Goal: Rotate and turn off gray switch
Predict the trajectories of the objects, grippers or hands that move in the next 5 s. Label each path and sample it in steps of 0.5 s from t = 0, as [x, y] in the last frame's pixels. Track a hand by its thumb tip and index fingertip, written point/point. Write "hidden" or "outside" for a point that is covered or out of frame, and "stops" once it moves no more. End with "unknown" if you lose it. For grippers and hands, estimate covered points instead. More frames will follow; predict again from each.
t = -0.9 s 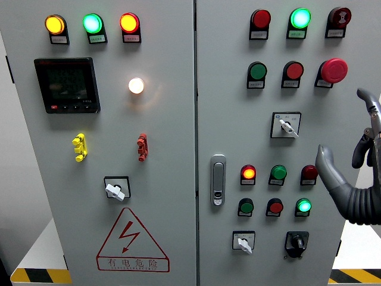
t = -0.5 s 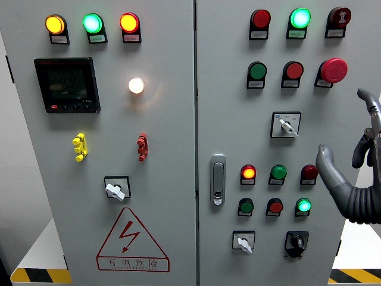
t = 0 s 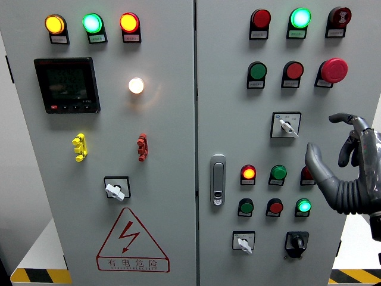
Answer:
gray robot hand: [311, 144]/[330, 119] [295, 139]/[310, 135] [283, 137]/[300, 134] [271, 138]/[295, 131] [265, 140]/[294, 130] [266, 138]/[295, 130] [270, 135]/[295, 132] [277, 127]/[295, 133] [280, 125]/[294, 134] [281, 124]/[294, 133] [286, 121]/[295, 132]

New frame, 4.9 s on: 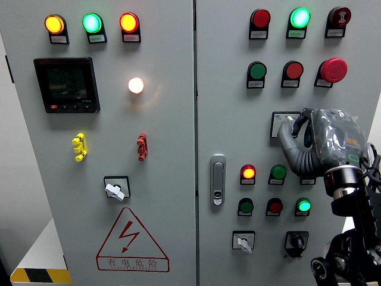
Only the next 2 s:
gray robot hand: [285, 122]/[294, 133] [294, 120]/[298, 128] [316, 136]/[322, 130] [336, 149]/[355, 116] [340, 161]/[368, 113]

